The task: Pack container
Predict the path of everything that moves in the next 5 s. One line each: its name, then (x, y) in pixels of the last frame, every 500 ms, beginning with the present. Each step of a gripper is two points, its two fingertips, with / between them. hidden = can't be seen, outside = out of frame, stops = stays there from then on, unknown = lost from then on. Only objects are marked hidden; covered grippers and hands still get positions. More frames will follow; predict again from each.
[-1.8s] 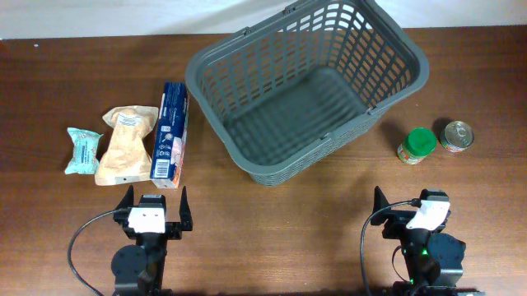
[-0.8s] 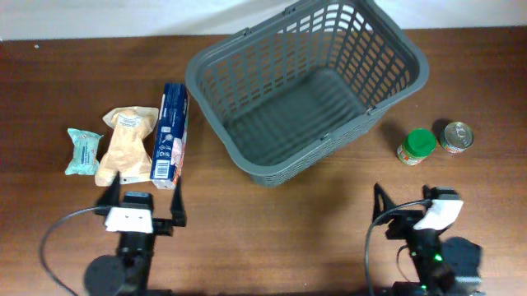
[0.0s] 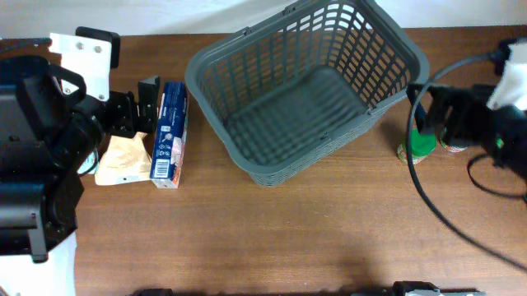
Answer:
grey plastic basket: (306, 90) (306, 90) (306, 90) (306, 90) (306, 90) (306, 84) (320, 72) (326, 69) (327, 69) (319, 68) (311, 68)
robot's left gripper: (94, 69)/(155, 80) (194, 136)/(194, 136) (253, 177)/(253, 177) (280, 189)/(280, 189) (286, 180)/(286, 180) (281, 180)/(281, 180) (257, 143)/(257, 143) (230, 143)/(230, 143) (126, 126)/(132, 126) (115, 127)/(120, 127) (115, 131)/(120, 131)
robot's right gripper: (413, 84)/(465, 86) (413, 67)/(414, 68) (412, 65)/(412, 65) (397, 64)/(397, 65) (395, 66)/(395, 66) (399, 78)/(399, 78) (402, 93)/(402, 93) (410, 76)/(410, 76) (493, 46)/(493, 46) (449, 49)/(449, 49) (420, 43)/(420, 43)

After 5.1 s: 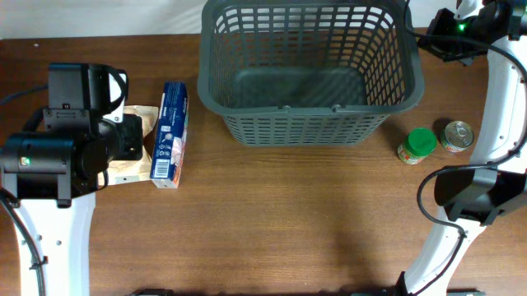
grey plastic basket: (310, 67) (303, 68) (296, 69) stops
long blue box: (170, 135) (170, 135) (170, 135) (170, 135) (170, 135) (161, 111) (134, 26) (287, 37) (307, 52) (294, 67) (281, 82)
robot's left gripper: (115, 131)/(120, 131) (115, 131)/(120, 131) (113, 120)/(127, 120) (138, 126)/(173, 131) (164, 137)/(186, 140) (162, 110)/(167, 111) outside (297, 27)/(296, 35) (281, 54)/(281, 60) (262, 0)/(282, 40) (103, 26)/(159, 33)
robot's right gripper: (420, 44)/(420, 44) (408, 43)/(408, 43) outside outside stops

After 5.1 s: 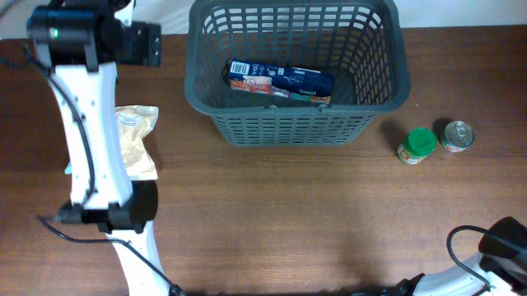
tan pouch: (127, 146) (127, 146) (129, 146) (151, 76) (192, 28) (310, 68) (323, 97) (318, 102) stops
robot's left gripper: (100, 49)/(151, 51) (109, 145)/(148, 141) (119, 149)/(150, 148) (128, 138)/(129, 138) outside (313, 59)/(313, 59) (320, 86)/(321, 102) outside/(242, 17) (58, 111)/(101, 103) (74, 158)/(107, 149) (75, 151)/(102, 147)

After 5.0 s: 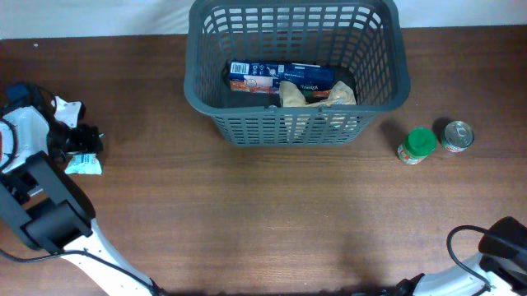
small teal packet: (84, 151) (132, 96) (181, 42) (225, 54) (258, 100) (254, 102) (251, 103) stops
robot's left gripper: (75, 151)/(102, 147) (94, 158)/(96, 158) (117, 1)/(119, 1) (296, 56)/(296, 58) (259, 73)/(270, 109) outside/(204, 5) (34, 51)/(89, 45) stops
robot's right gripper: outside outside outside outside outside outside outside (460, 104)/(491, 127) (447, 122)/(477, 144) (443, 126)/(472, 147) (440, 126)/(469, 149)

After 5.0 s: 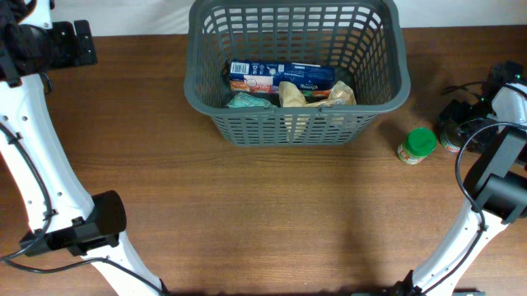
small tin can: (456, 136) (456, 136) (456, 136) (456, 136) hidden hidden hidden (320, 91) (321, 96) stops
robot's right gripper: (440, 126)/(469, 149) (443, 129)/(465, 147) (444, 131)/(463, 145) (444, 132)/(462, 147) (463, 110)/(482, 125) (448, 11)/(481, 21) (321, 54)/(349, 50) (309, 86)/(338, 81) (371, 34)/(416, 33) outside (436, 118)/(466, 136)

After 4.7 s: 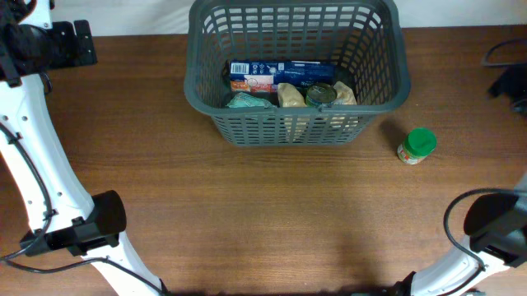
green-lidded jar: (417, 146) (417, 146) (417, 146) (417, 146) (417, 146) (421, 141) (434, 129) (448, 117) hidden (301, 87) (296, 90)
robot's right gripper: (491, 97)/(523, 120) (420, 123)/(450, 140) (407, 133)/(437, 150) (407, 132)/(436, 149) (406, 135)/(433, 151) (403, 140)/(430, 156) (407, 142)/(426, 153) (411, 145)/(431, 157) (449, 31)/(481, 43) (307, 55)/(335, 48) (283, 86)/(305, 79)

